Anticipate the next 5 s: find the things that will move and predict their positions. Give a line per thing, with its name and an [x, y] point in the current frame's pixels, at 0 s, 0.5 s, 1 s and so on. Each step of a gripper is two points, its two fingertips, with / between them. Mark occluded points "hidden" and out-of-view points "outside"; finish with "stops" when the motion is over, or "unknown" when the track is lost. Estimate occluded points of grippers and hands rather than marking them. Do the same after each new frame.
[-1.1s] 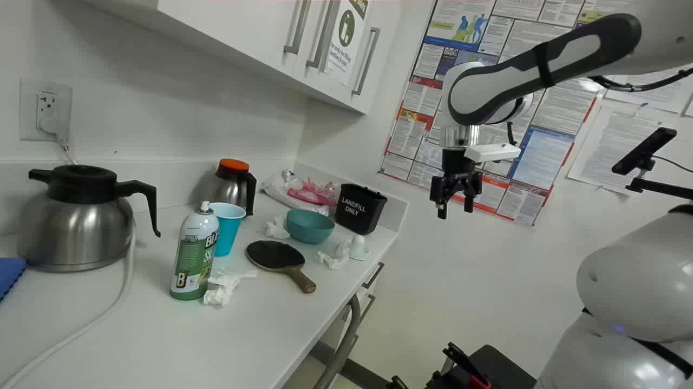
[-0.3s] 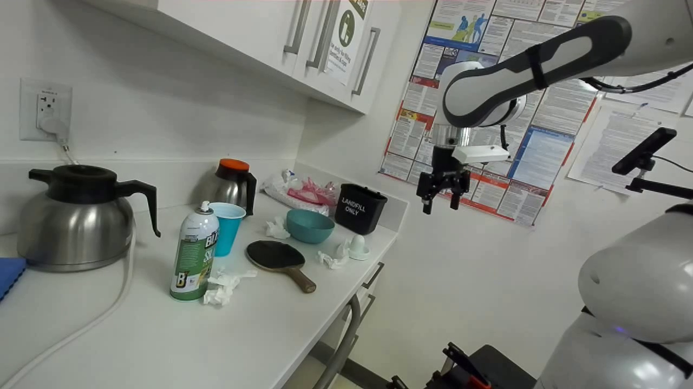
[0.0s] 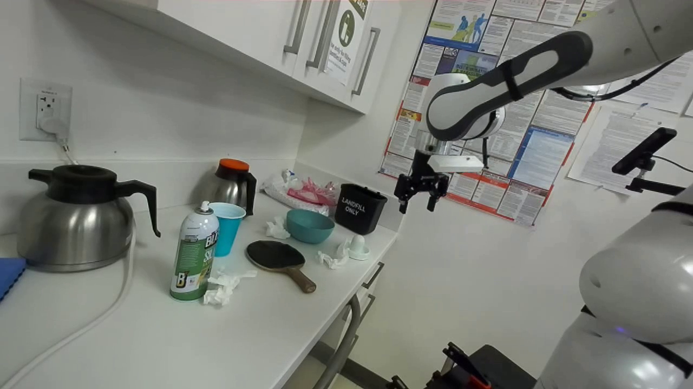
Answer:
crumpled white tissue: [335, 257] [335, 257] [335, 257] [335, 257] [334, 258] [334, 259] [333, 258] [338, 247] [367, 213] [392, 188] [398, 178]
gripper: [428, 210]/[403, 212] [390, 225]/[365, 224] [387, 226]/[361, 224] [364, 232]/[339, 229] [351, 246]/[325, 244] [342, 257]/[325, 256] [333, 258]/[331, 258] [335, 247]/[335, 247] [367, 209]/[366, 209] [395, 183]/[395, 183] [399, 174]/[398, 174]

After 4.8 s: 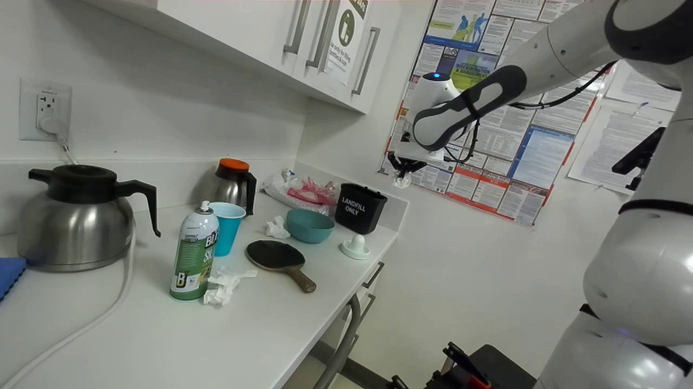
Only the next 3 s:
crumpled white tissue: [402, 180] [394, 175] [391, 177] [382, 179] [374, 182] hidden hidden
gripper: [400, 178]/[400, 177] [395, 173]/[394, 173] [393, 173]/[393, 172] [382, 174]/[381, 174] [375, 177]/[375, 177] [378, 179]/[368, 175] [383, 179]/[364, 171]

